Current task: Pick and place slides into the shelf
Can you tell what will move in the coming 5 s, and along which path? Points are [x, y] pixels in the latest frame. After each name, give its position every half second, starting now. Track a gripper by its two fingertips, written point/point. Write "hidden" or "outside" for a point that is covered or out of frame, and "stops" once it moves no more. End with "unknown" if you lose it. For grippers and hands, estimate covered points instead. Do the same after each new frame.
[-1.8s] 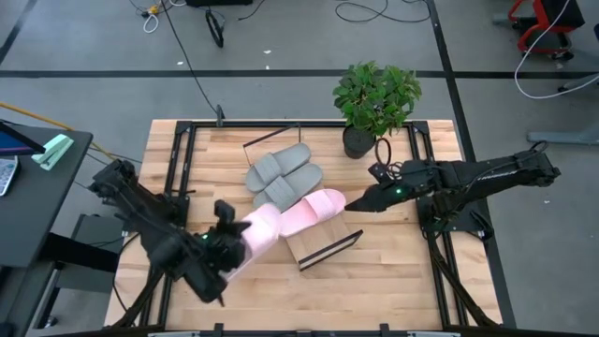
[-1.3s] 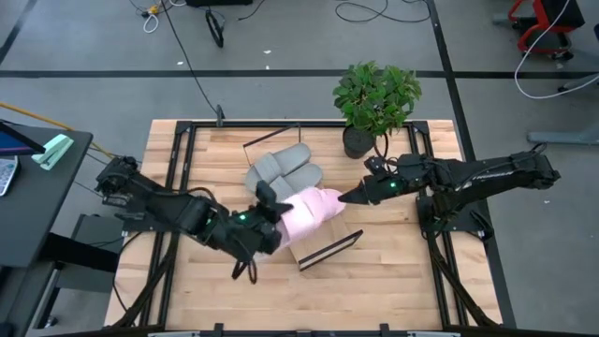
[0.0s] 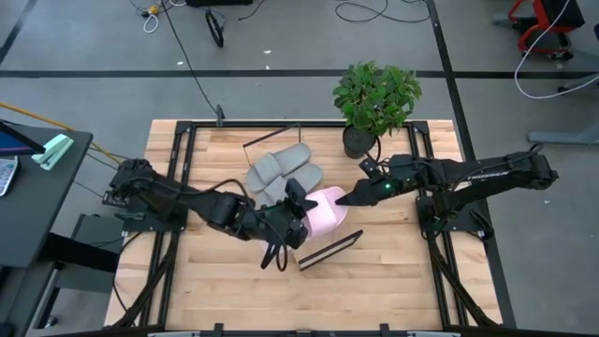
pink slide sandal: [310, 220] [318, 219] [326, 217] [328, 221] [326, 224] [325, 231] [329, 234] [326, 234] stops
robot's left gripper: [316, 203]/[315, 204] [318, 193]/[316, 198] [306, 179]/[305, 187] [297, 157]/[298, 164] [298, 151]/[299, 157] [296, 149]/[298, 155] [297, 148]/[298, 154] [298, 148]/[299, 153] [298, 148]/[299, 153] [299, 143]/[301, 148] [299, 142]/[301, 147]
robot's right gripper: [335, 204]/[338, 204] [337, 196]/[337, 196] [348, 200]/[349, 200] [353, 204]/[354, 204] [351, 207]/[352, 207] [348, 212]/[349, 212] [352, 212]/[354, 212] [351, 217]/[353, 216] [352, 221]/[353, 220] [350, 221]/[352, 220] [350, 226]/[354, 224]

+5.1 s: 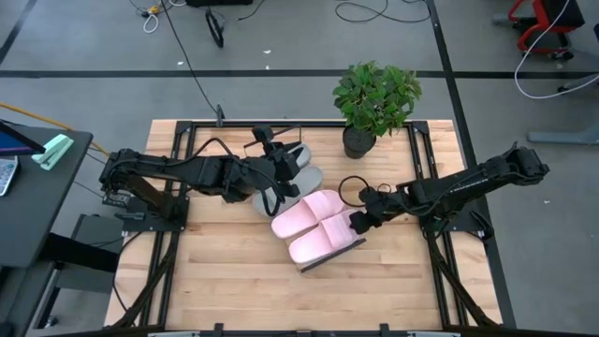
robot's left gripper: [299, 142]/[301, 147] [299, 142]/[301, 146] [299, 142]/[302, 147] [294, 151]/[296, 155] [298, 166]/[298, 167] [297, 187]/[297, 188] [285, 206]/[285, 206] [287, 206]/[287, 206] [278, 198]/[278, 198] [250, 190]/[250, 190] [235, 191]/[235, 191]
robot's right gripper: [350, 228]/[355, 225] [349, 225]/[357, 222] [353, 223]/[361, 220] [376, 211]/[383, 207] [377, 198]/[377, 198] [372, 194]/[372, 194] [366, 204]/[366, 204] [363, 198]/[363, 198] [373, 194]/[373, 194] [369, 192]/[369, 191] [364, 188]/[364, 187]

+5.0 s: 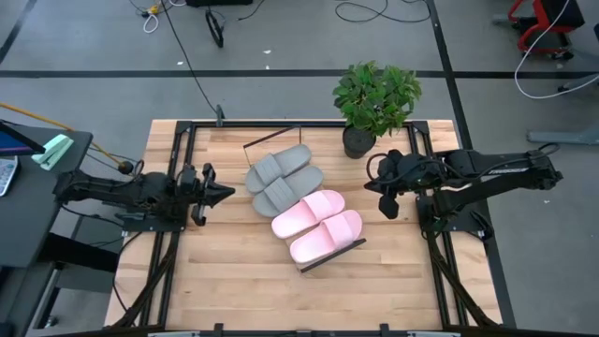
robot's left gripper: [235, 191]/[235, 191] [233, 192]/[233, 192] [236, 198]/[236, 198] [237, 203]/[237, 204] stops
robot's right gripper: [364, 188]/[364, 187] [363, 187]/[363, 187] [363, 187]/[363, 187] [373, 183]/[373, 183] [368, 194]/[368, 194] [374, 206]/[374, 206] [378, 210]/[378, 210] [375, 211]/[375, 211] [373, 207]/[373, 206] stops

